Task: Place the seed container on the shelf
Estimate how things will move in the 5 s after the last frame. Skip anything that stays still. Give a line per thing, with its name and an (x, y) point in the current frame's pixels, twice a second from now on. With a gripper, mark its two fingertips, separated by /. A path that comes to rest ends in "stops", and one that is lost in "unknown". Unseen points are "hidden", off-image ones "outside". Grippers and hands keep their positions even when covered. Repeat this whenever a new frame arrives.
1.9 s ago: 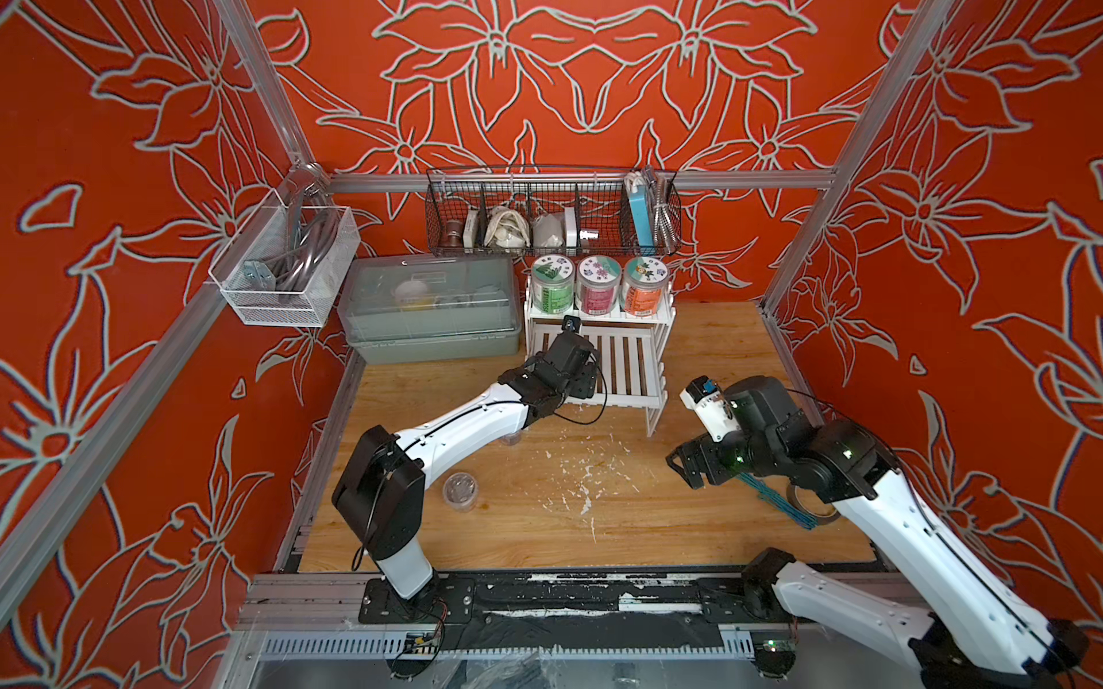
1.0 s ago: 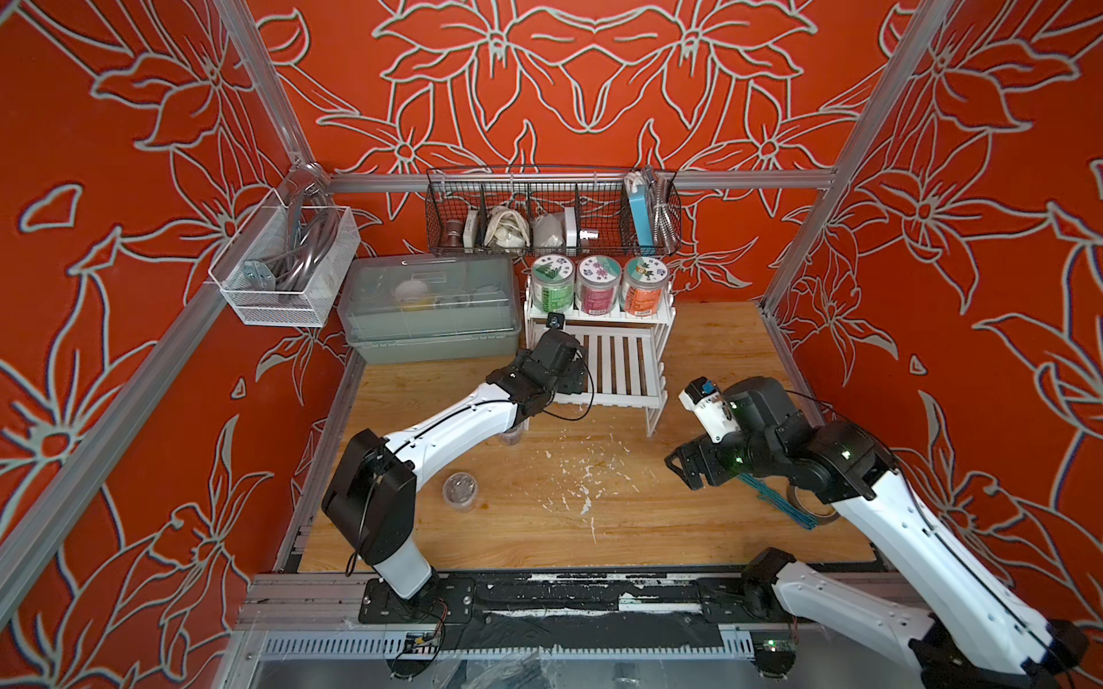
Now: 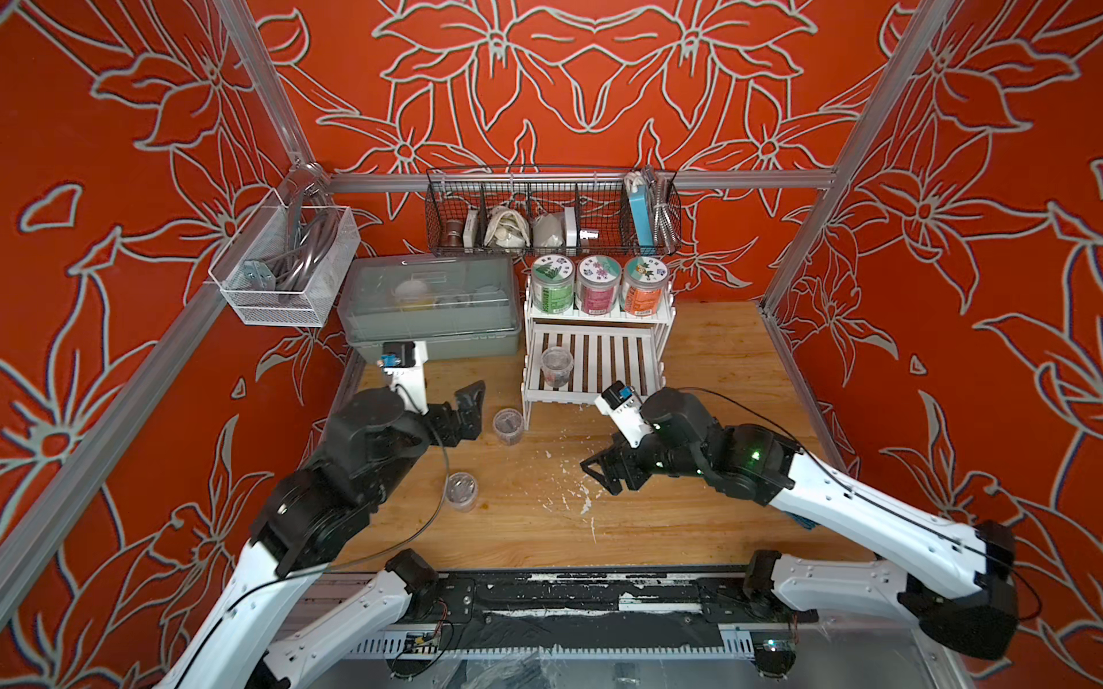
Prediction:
clear seed cup with red contents: (460, 491) (460, 491) (460, 491) (460, 491) (460, 491) (460, 491) (460, 491) (474, 487) (517, 428) (570, 390) (594, 374)
robot's left gripper: (430, 382)/(485, 384) (371, 418)/(428, 417) (365, 423)/(423, 423) (366, 425)/(422, 425) (364, 426)/(420, 426) (362, 427)/(418, 428) (365, 428)/(420, 429) (367, 429)/(422, 431) (374, 430)/(429, 432) stops
robot's right gripper: (582, 466)/(612, 440) (501, 502)/(532, 463) (459, 513)/(489, 471) (457, 513)/(486, 472) (448, 517)/(478, 476) (445, 517)/(474, 479) (443, 509)/(470, 476) (455, 504)/(477, 477) (502, 439)/(528, 415) (564, 394)/(592, 378) (585, 377)/(613, 365)

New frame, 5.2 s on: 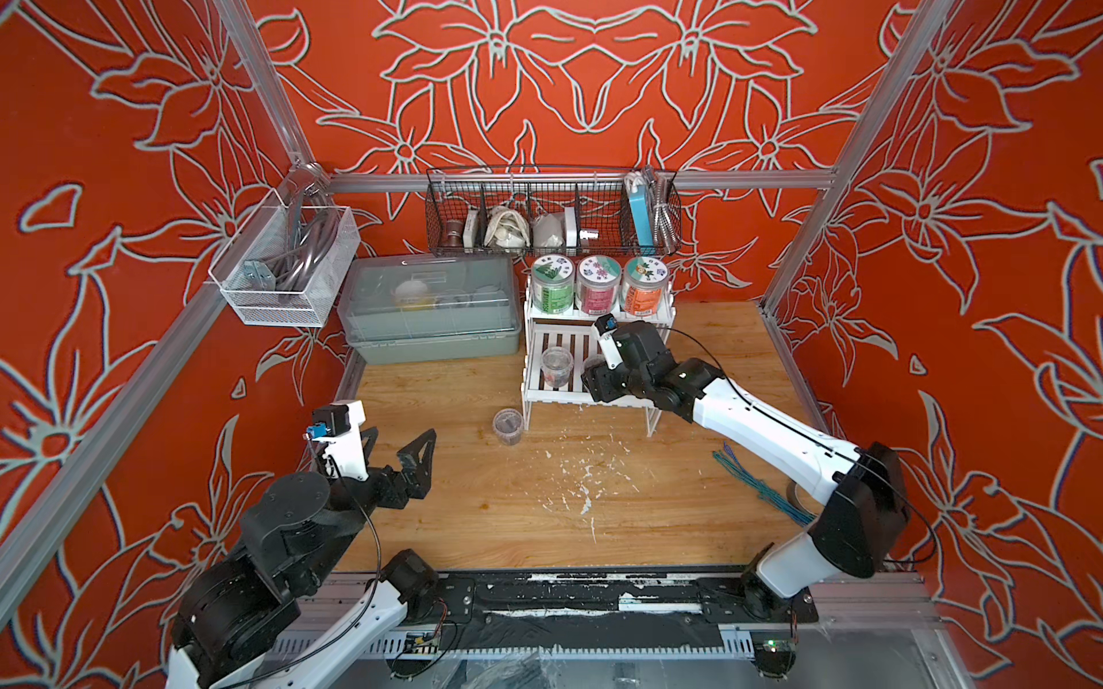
robot's left gripper: (381, 428)/(436, 431) (384, 429)/(438, 432) (388, 428)/(442, 432) (393, 429)/(445, 432) (431, 426)/(482, 432) (460, 433)/(508, 439) (472, 435)/(517, 436) (487, 428)/(528, 434) stops
robot's right gripper: (584, 377)/(612, 366) (580, 375)/(607, 364) (578, 373)/(610, 362) (580, 374)/(616, 361) (598, 374)/(636, 360) (614, 413)/(648, 394) (616, 441)/(646, 420) stops

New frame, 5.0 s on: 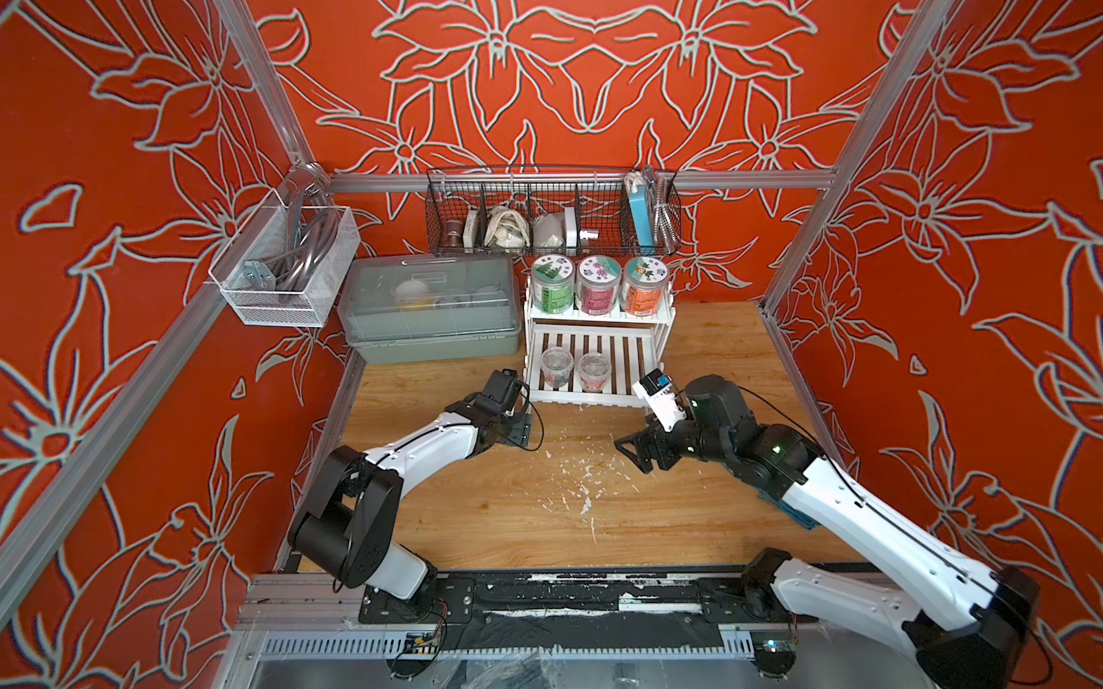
clear seed cup with purple contents: hidden hidden hidden (550, 431) (579, 432) (593, 433) (595, 434) (595, 433) (610, 423) (625, 393) (629, 380)
robot's left gripper: (493, 423)/(525, 429) (491, 427)/(521, 431) (483, 415)/(515, 414) (528, 428)/(560, 431) (562, 428)/(594, 436) (575, 427)/(608, 437) (577, 428)/(609, 438) (573, 428)/(611, 440) (524, 414)/(568, 423) (515, 416)/(559, 424) (507, 415)/(551, 423)
robot's right gripper: (616, 444)/(645, 421) (616, 444)/(646, 421) (618, 438)/(645, 410) (592, 448)/(615, 406) (582, 459)/(602, 411) (580, 456)/(599, 412) (582, 451)/(596, 419) (585, 452)/(597, 424) (598, 442)/(614, 418) (619, 393)/(645, 381) (617, 383)/(644, 375)

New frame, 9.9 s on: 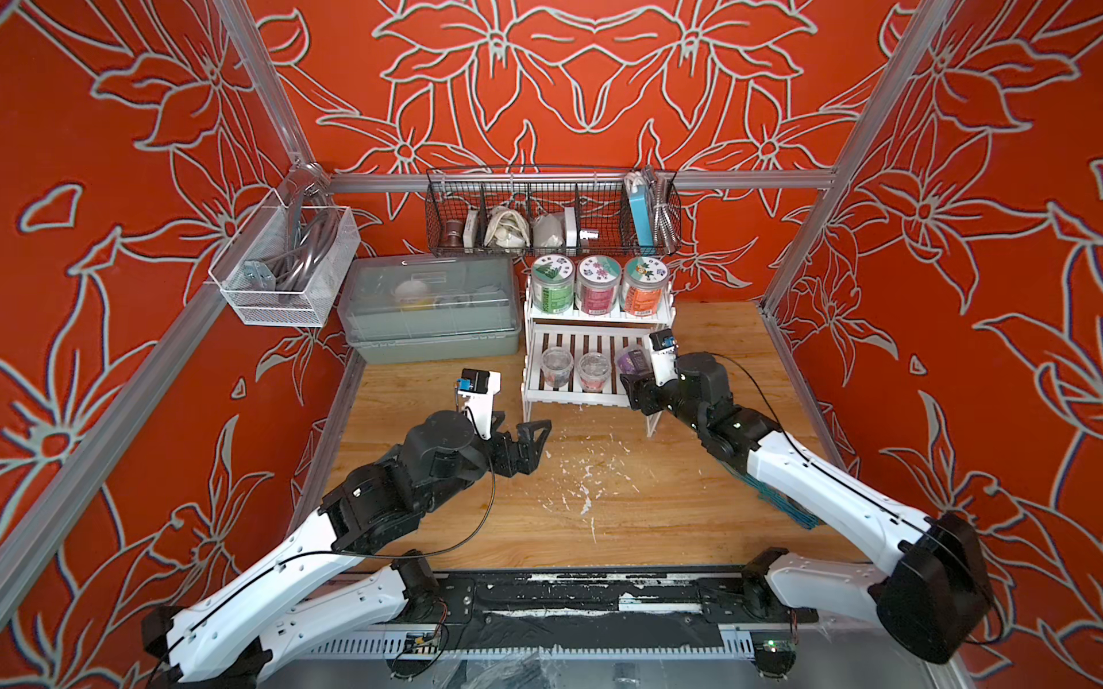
clear seed cup with purple contents: (632, 363) (632, 363) (631, 363) (629, 363) (629, 363) (636, 367) (654, 384) (651, 408) stops
robot's left gripper: (505, 415)/(549, 424) (502, 414)/(546, 424) (501, 414)/(545, 424) (501, 415)/(545, 425) (499, 416)/(543, 425) (499, 416)/(543, 426) (537, 415)/(581, 425) (599, 408)/(641, 416) (621, 417)/(660, 419) (629, 414)/(659, 413) (637, 412)/(661, 410)
robot's right gripper: (622, 376)/(652, 365) (622, 375)/(653, 366) (624, 371)/(656, 362) (619, 370)/(649, 362) (620, 368)/(645, 362) (628, 367)/(650, 361) (644, 393)/(665, 381) (644, 425)/(660, 403) (643, 432)/(657, 408) (644, 433)/(657, 408) (645, 433)/(664, 402)

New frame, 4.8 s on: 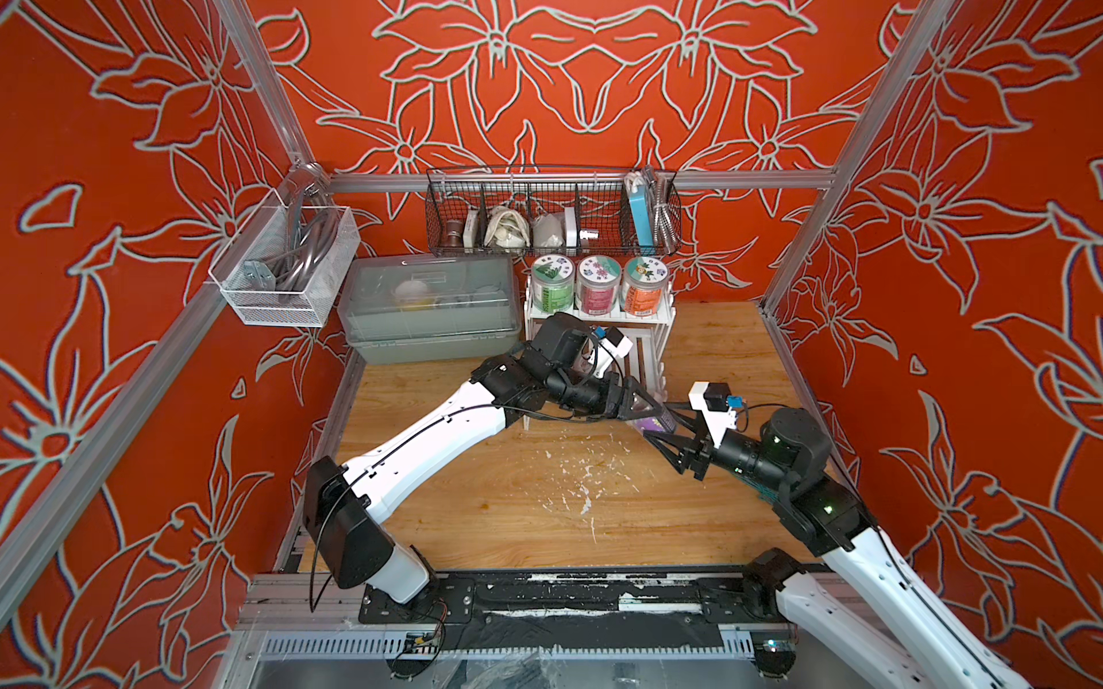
clear seed cup with purple contents: (650, 415) (650, 401) hidden hidden hidden hidden hidden (634, 372) stops
robot's left gripper: (634, 415)/(659, 413) (626, 391)/(654, 392) (617, 381)/(649, 393) (621, 371)/(653, 385) (620, 363)/(651, 376) (619, 363)/(655, 378) (620, 361)/(659, 378) (591, 341)/(638, 360) (456, 364)/(506, 364) (401, 413)/(448, 403) (411, 423)/(454, 415)
robot's right gripper: (644, 433)/(658, 407) (659, 432)/(686, 401) (694, 421)/(735, 408) (701, 422)/(744, 411) (701, 422)/(744, 411) (700, 422)/(743, 411) (699, 422)/(742, 411) (695, 416)/(741, 407) (714, 399)/(764, 404) (716, 407)/(763, 413) (707, 409)/(752, 412)

